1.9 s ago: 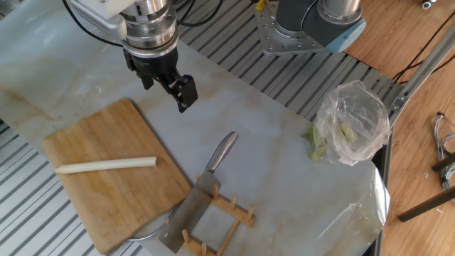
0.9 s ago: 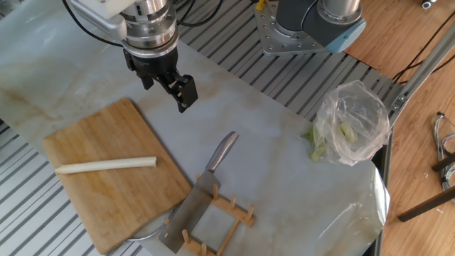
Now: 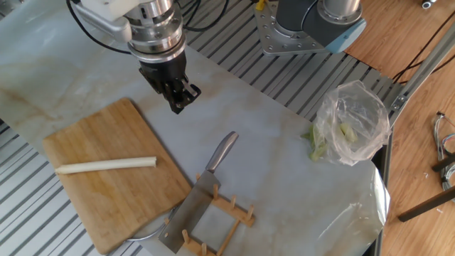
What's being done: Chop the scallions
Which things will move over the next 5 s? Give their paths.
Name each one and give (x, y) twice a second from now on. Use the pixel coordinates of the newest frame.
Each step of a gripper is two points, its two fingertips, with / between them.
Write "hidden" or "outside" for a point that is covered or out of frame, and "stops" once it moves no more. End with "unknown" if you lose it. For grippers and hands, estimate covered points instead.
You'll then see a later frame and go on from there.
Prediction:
gripper: (179, 108)/(179, 108) (184, 115)/(184, 115) (194, 118)/(194, 117) (197, 118)/(197, 118) (203, 118)/(202, 118) (210, 117)/(209, 117) (206, 122)/(205, 122) (197, 134)/(197, 133) (188, 151)/(187, 150) (184, 164)/(184, 164) (184, 174)/(181, 172)

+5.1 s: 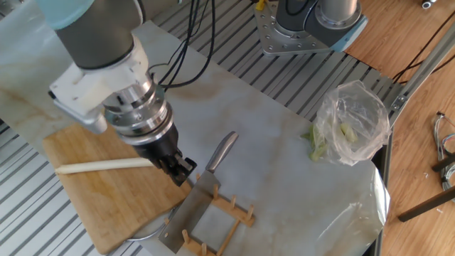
gripper: (184, 181)/(178, 178) (189, 186)/(175, 178) (187, 190)/(175, 183) (189, 193)/(177, 187) (189, 195)/(177, 190) (197, 199)/(185, 194) (202, 201)/(190, 196) (203, 202)/(193, 197) stops

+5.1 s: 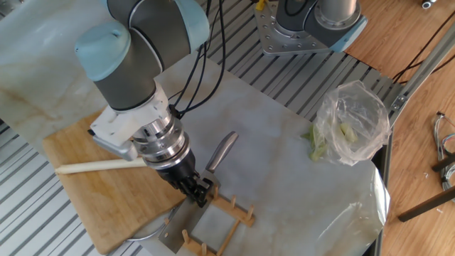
steel cleaver: (196, 197) (196, 197) (196, 197) (196, 197) (196, 197) (196, 197) (197, 197) (196, 196) (193, 197) (190, 194) (188, 192)
gripper: (205, 204)/(195, 200) (205, 205)/(197, 201) (205, 204)/(196, 200) (204, 204)/(196, 200) (203, 203)/(196, 200) (202, 203)/(197, 201) (200, 201)/(199, 201) (200, 201)/(200, 201) (196, 201)/(195, 201) (194, 199)/(193, 199) (191, 198)/(191, 197)

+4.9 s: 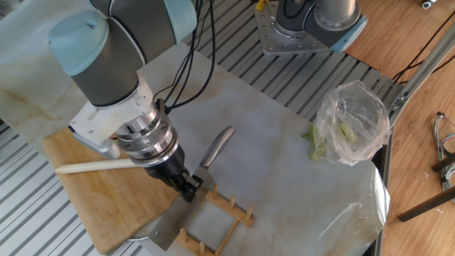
steel cleaver: (188, 193) (187, 191) (186, 187) (187, 183) (186, 175) (179, 169) (162, 164) (152, 161) (144, 155) (129, 143) (118, 136)
gripper: (192, 198)/(192, 198) (190, 196)/(190, 196) (189, 193)/(189, 193) (192, 187)/(191, 187) (190, 179)/(189, 179) (186, 171)/(186, 171) (167, 168)/(166, 168) (154, 165)/(153, 165) (150, 160)/(150, 160) (136, 149)/(135, 149) (119, 139)/(119, 139)

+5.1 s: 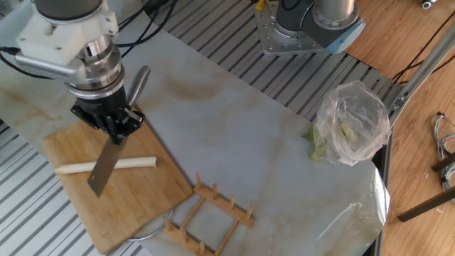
steel cleaver: (116, 135) (114, 135) (111, 136) (112, 136) (118, 134) (119, 135) (122, 137) (124, 138) (123, 139) (124, 142) (124, 145)
gripper: (119, 139)/(119, 139) (117, 139)/(116, 139) (115, 140)/(114, 140) (115, 142)/(115, 141) (123, 140)/(122, 140) (120, 142)/(120, 142) (124, 144)/(123, 144) (127, 145)/(126, 145) (126, 146)/(125, 146) (126, 150)/(125, 150) (126, 155)/(125, 155)

